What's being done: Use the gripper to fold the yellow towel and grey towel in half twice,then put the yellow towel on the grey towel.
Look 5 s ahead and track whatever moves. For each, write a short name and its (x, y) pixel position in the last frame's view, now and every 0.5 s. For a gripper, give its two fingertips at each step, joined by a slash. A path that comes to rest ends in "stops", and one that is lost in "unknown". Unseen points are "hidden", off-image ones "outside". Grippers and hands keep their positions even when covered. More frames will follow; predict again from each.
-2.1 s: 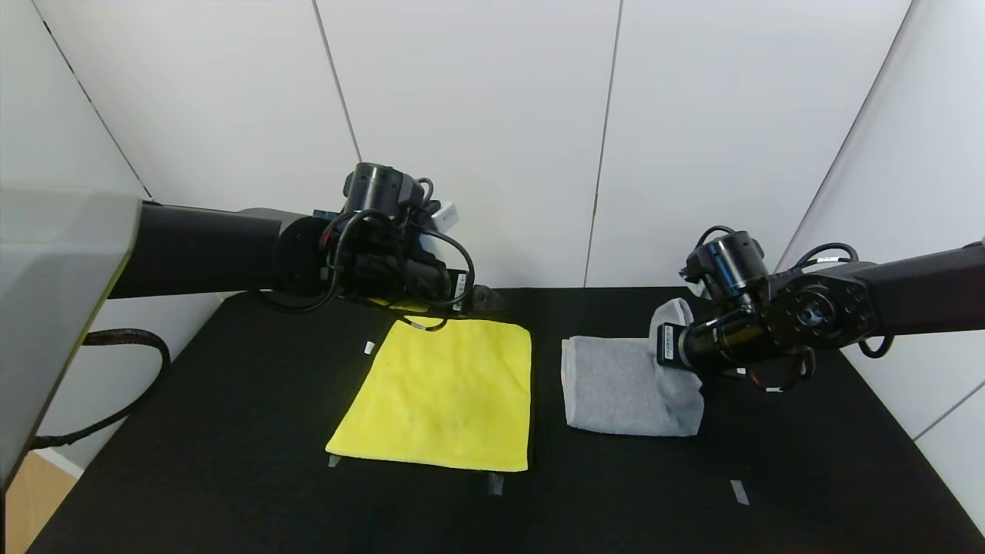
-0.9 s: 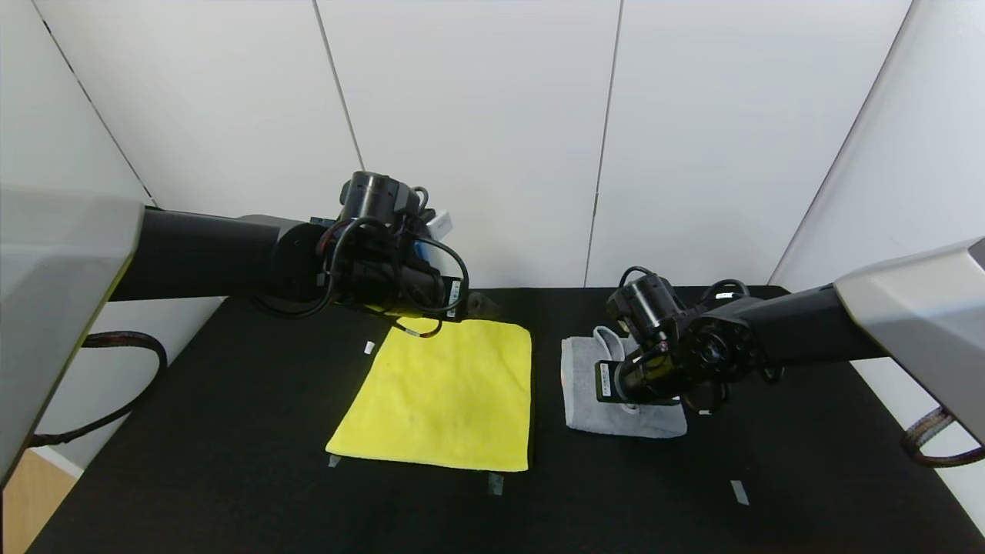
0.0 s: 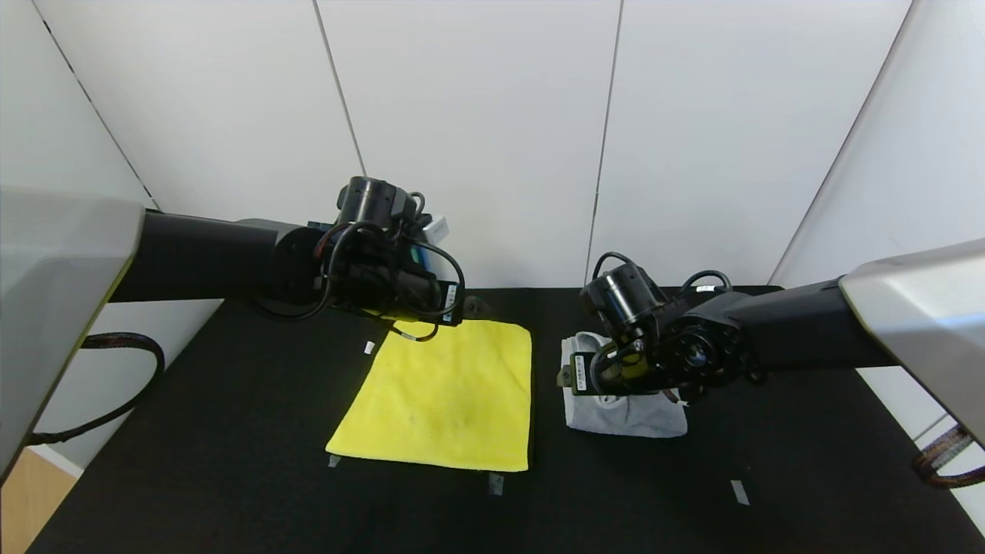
robot's left gripper: (433, 307)/(489, 315) (432, 308)/(489, 316) (432, 309)/(488, 316) (432, 309)/(488, 317) (429, 310)/(485, 317) (428, 311)/(484, 318) (426, 310)/(482, 318) (425, 310)/(481, 318) (388, 304)/(445, 309) (317, 345)/(377, 348) (304, 387)/(361, 384)
robot's right gripper: (566, 381)/(620, 382) (582, 348)/(641, 352) (659, 319)/(719, 332) (658, 336)/(715, 350) (634, 343)/(688, 358) (614, 335)/(667, 350) (591, 322)/(644, 336) (562, 323)/(614, 337) (526, 329)/(586, 339) (498, 369)/(564, 372) (484, 404)/(551, 402)

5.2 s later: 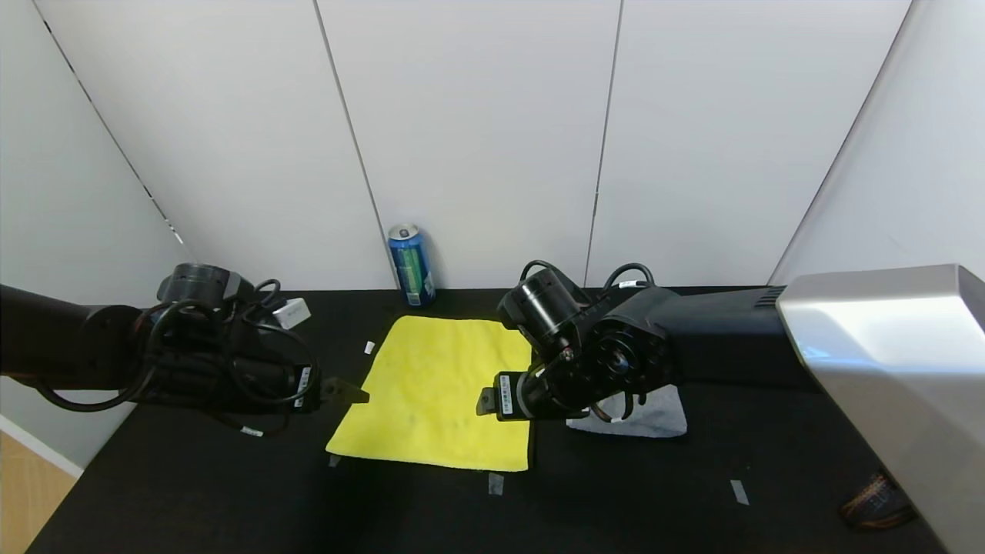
robot's left gripper: (306, 400)/(362, 398) (300, 428)/(353, 431) (306, 442)/(358, 446) (311, 447)/(362, 453) (320, 442)/(370, 449) (329, 442)/(378, 450) (333, 438)/(381, 446) (339, 429)/(386, 438) (351, 432)/(375, 436) (361, 434)/(365, 434) (361, 429)/(364, 430)
robot's right gripper: (484, 410)/(550, 409) (487, 417)/(554, 417) (486, 414)/(554, 414) (486, 414)/(554, 414) (486, 413)/(554, 413) (486, 414)/(554, 414) (486, 414)/(554, 414) (486, 415)/(554, 414) (487, 415)/(555, 414) (487, 417)/(555, 417) (484, 435)/(551, 434)

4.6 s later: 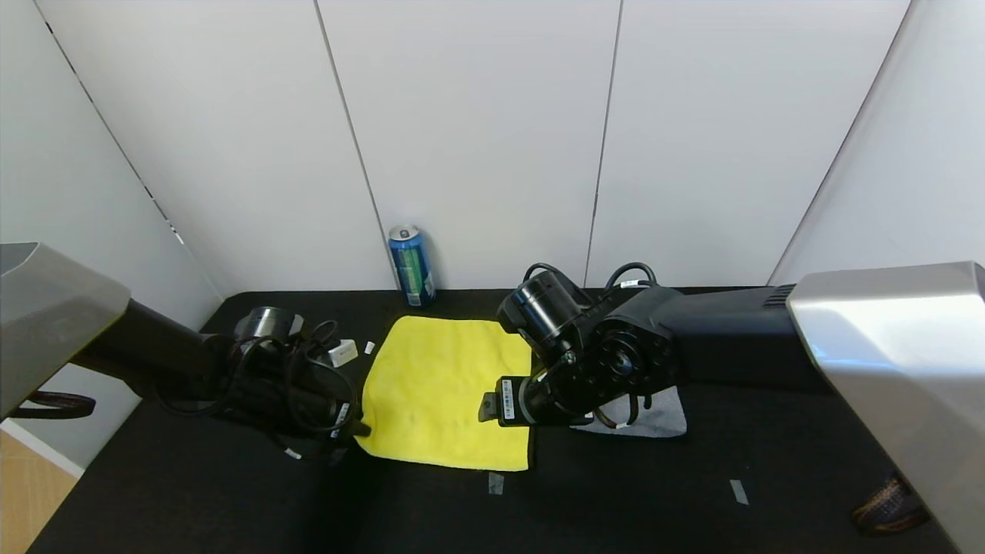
yellow towel: (449, 396) (449, 396) (449, 396) (449, 396) (449, 396) (449, 396) (449, 396) (446, 397) (443, 399) (438, 402) (428, 414)
robot's left gripper: (361, 432)/(365, 433) (361, 430)/(364, 430) (360, 430)/(363, 431) (360, 429)/(363, 430) (360, 429)/(363, 430) (360, 429)/(363, 430) (360, 429)/(363, 430) (359, 429)/(363, 429) (352, 431)/(356, 432) (327, 437)/(330, 437) (309, 445)/(313, 446)
robot's right gripper: (487, 419)/(555, 419) (484, 441)/(551, 440) (484, 456)/(549, 455) (476, 456)/(541, 454) (473, 458)/(538, 455) (475, 460)/(534, 458) (501, 460)/(510, 460) (504, 460)/(508, 460) (511, 458)/(516, 458) (520, 456)/(524, 456) (528, 466)/(533, 466)

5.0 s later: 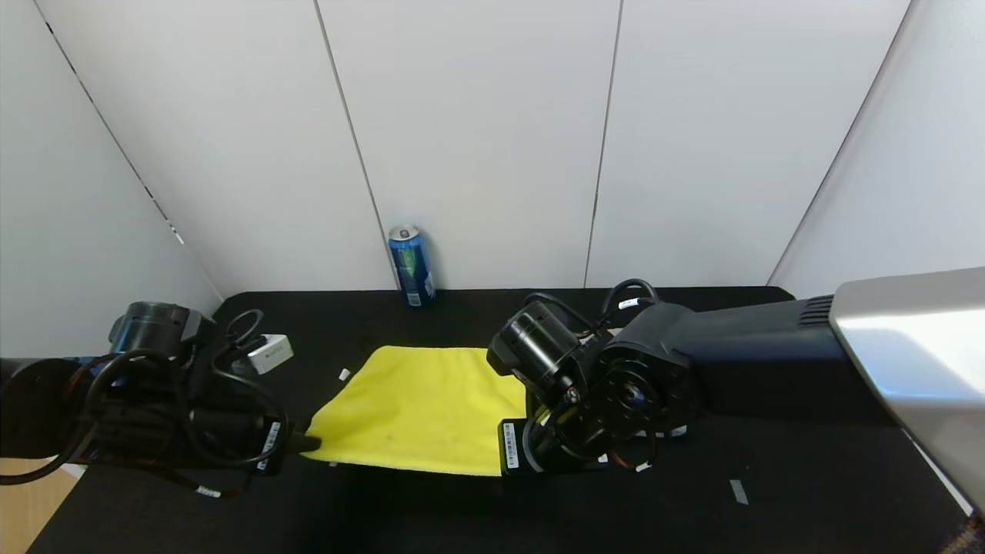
robot's left gripper: (309, 445)/(313, 446) (300, 461)/(304, 462) (310, 441)/(314, 442) (331, 405)/(334, 405) (349, 388)/(352, 388) (353, 380)/(356, 380) (351, 380)/(354, 381) (346, 379)/(362, 382) (326, 368)/(362, 374) (299, 346)/(345, 352) (292, 337)/(342, 343)
robot's right gripper: (528, 466)/(533, 466) (516, 477)/(522, 476) (521, 451)/(527, 451) (524, 417)/(528, 417) (515, 395)/(519, 396) (508, 397)/(512, 397) (509, 388)/(513, 388) (502, 378)/(532, 379) (500, 372)/(548, 374) (496, 386)/(552, 387) (486, 402)/(544, 403)

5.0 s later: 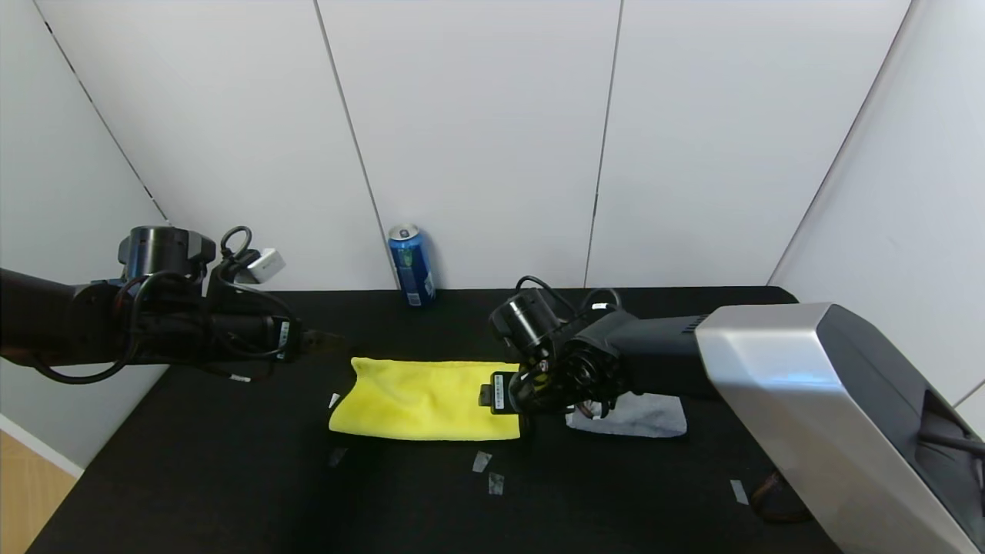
yellow towel: (431, 400) (431, 400) (431, 400) (432, 399) (433, 398) (434, 397) (463, 392) (489, 388) (480, 391) (468, 394) (457, 397)
robot's right gripper: (486, 402)/(544, 403) (478, 417)/(538, 415) (478, 421)/(537, 419) (476, 425)/(530, 422) (498, 428)/(506, 427) (504, 417)/(508, 417) (537, 394)/(541, 394) (565, 380)/(569, 380) (542, 375)/(547, 375) (491, 388)/(495, 387) (459, 403)/(463, 402)

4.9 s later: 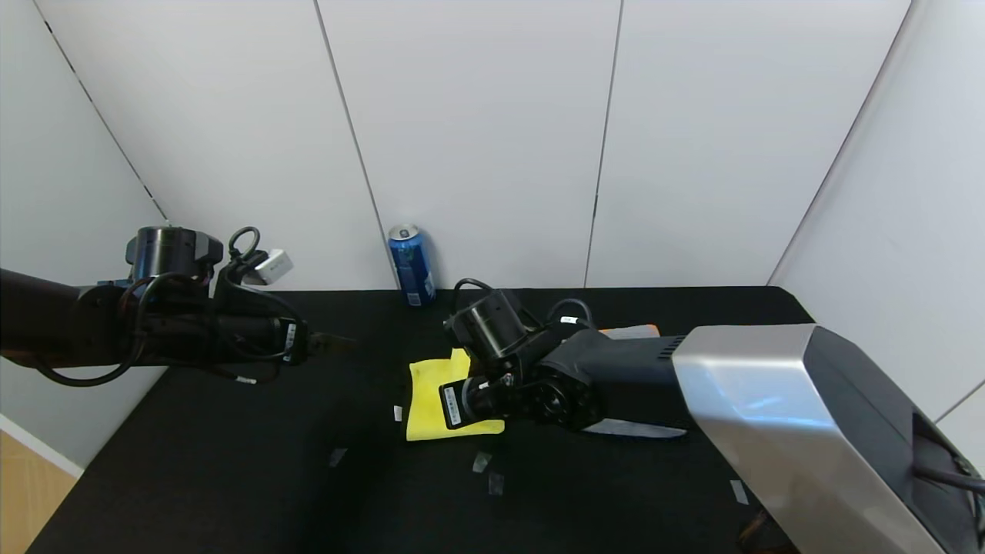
robot's left gripper: (298, 338)/(350, 346) (301, 338)/(352, 347) (301, 339)/(353, 348) (302, 339)/(353, 348) (302, 339)/(353, 348) (339, 349)/(386, 350) (391, 373)/(440, 375) (440, 376)/(489, 385) (462, 386)/(509, 398) (429, 386)/(473, 394) (393, 380)/(438, 387)
robot's right gripper: (462, 400)/(467, 399) (443, 413)/(447, 412) (438, 424)/(452, 419) (415, 424)/(460, 408) (390, 408)/(451, 388) (461, 345)/(521, 339) (500, 343)/(559, 345) (516, 328)/(576, 334) (523, 324)/(583, 331) (518, 329)/(579, 335) (500, 350)/(561, 353)

